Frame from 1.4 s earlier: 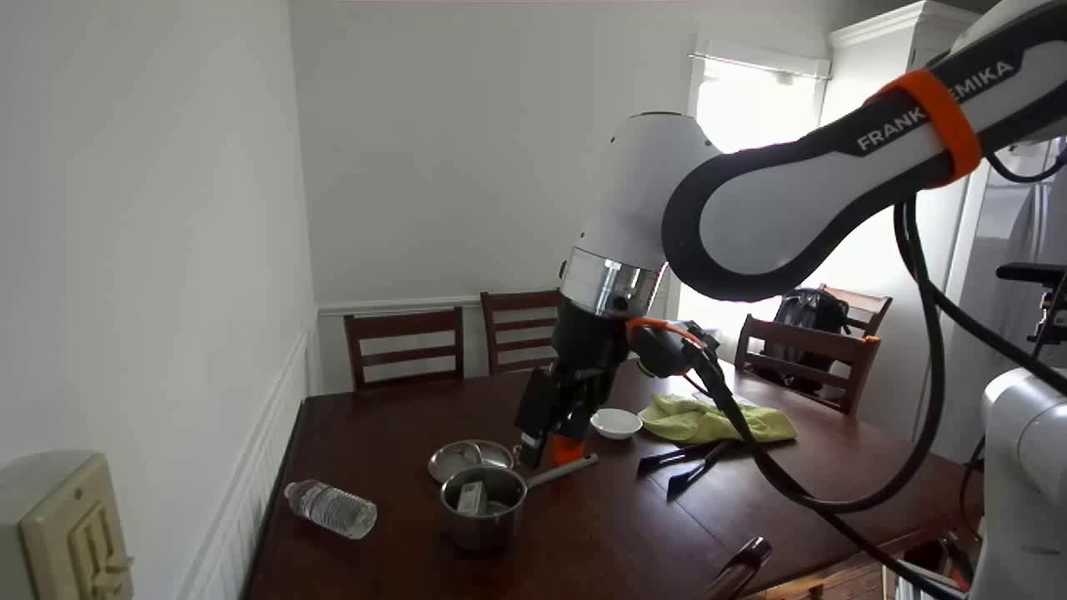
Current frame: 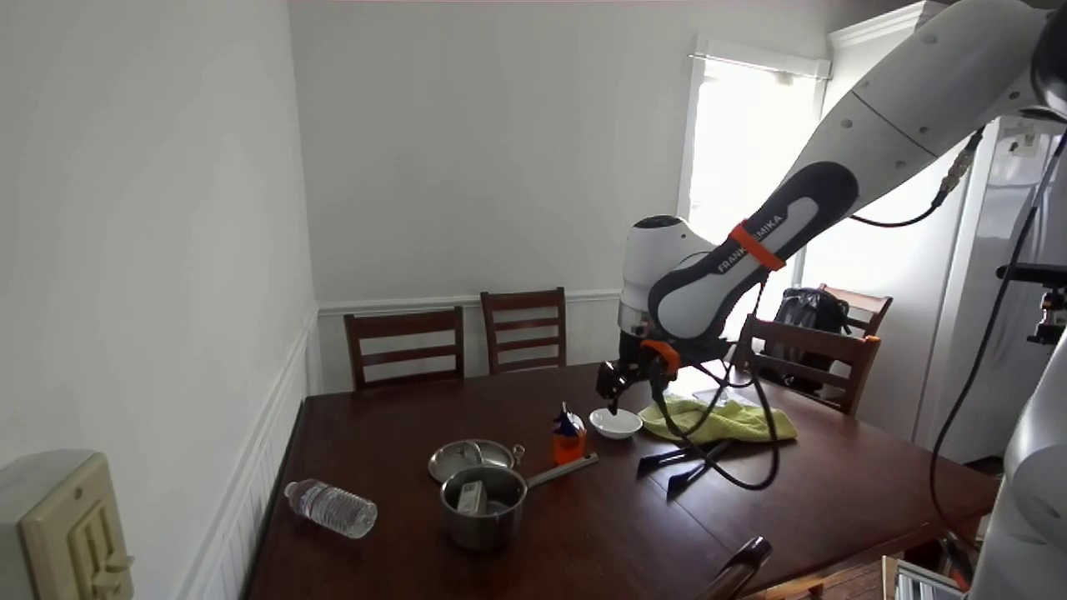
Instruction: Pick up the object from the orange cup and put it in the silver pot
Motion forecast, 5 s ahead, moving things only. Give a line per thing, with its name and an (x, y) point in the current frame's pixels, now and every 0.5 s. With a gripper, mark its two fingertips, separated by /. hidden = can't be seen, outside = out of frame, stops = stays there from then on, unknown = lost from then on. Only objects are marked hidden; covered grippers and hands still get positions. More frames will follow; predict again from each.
blue and white packet: (567, 428) (567, 428) (567, 428) (567, 428) (567, 428) (567, 428) (567, 428) (565, 427) (565, 405) (536, 389) (504, 407)
gripper: (653, 400)/(612, 411) (632, 390)/(591, 389) (633, 393)/(592, 392) (622, 398)/(583, 399) (605, 393)/(567, 390) (592, 400)/(555, 396) (578, 418)/(557, 415) (568, 410)/(565, 410) (569, 390)/(566, 390) (543, 371)/(540, 370) (508, 391)/(505, 390)

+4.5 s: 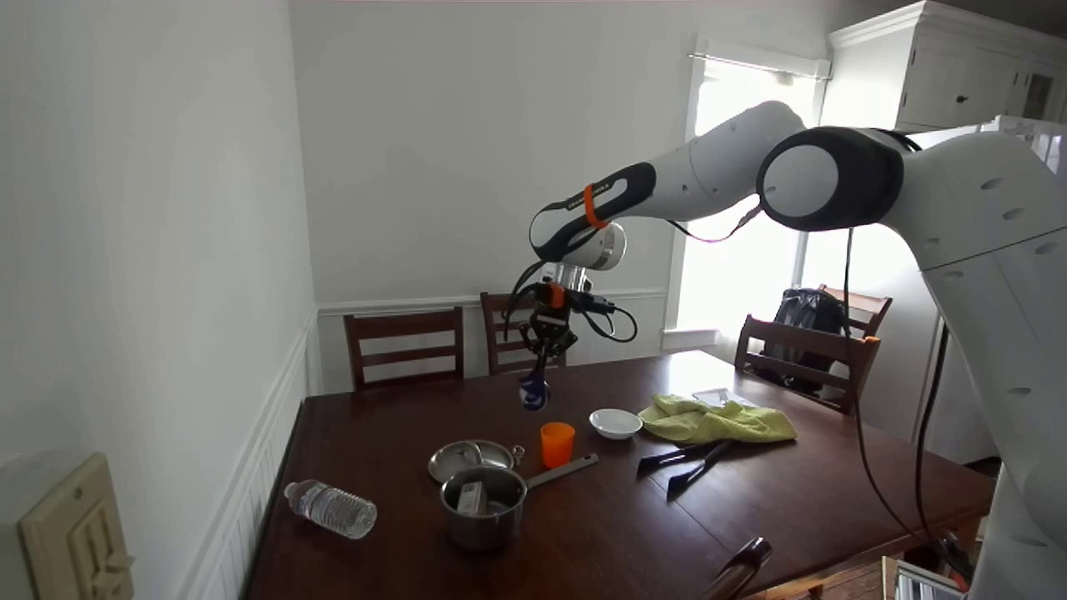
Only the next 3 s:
blue and white packet: (533, 388) (502, 409) (490, 437) (492, 462) (497, 477) (499, 485) (502, 492)
gripper: (539, 372)/(536, 371) (508, 391)/(505, 390) (495, 418)/(492, 418) (501, 440)/(498, 439) (506, 460)/(502, 459) (519, 462)/(491, 456) (523, 440)/(480, 427)

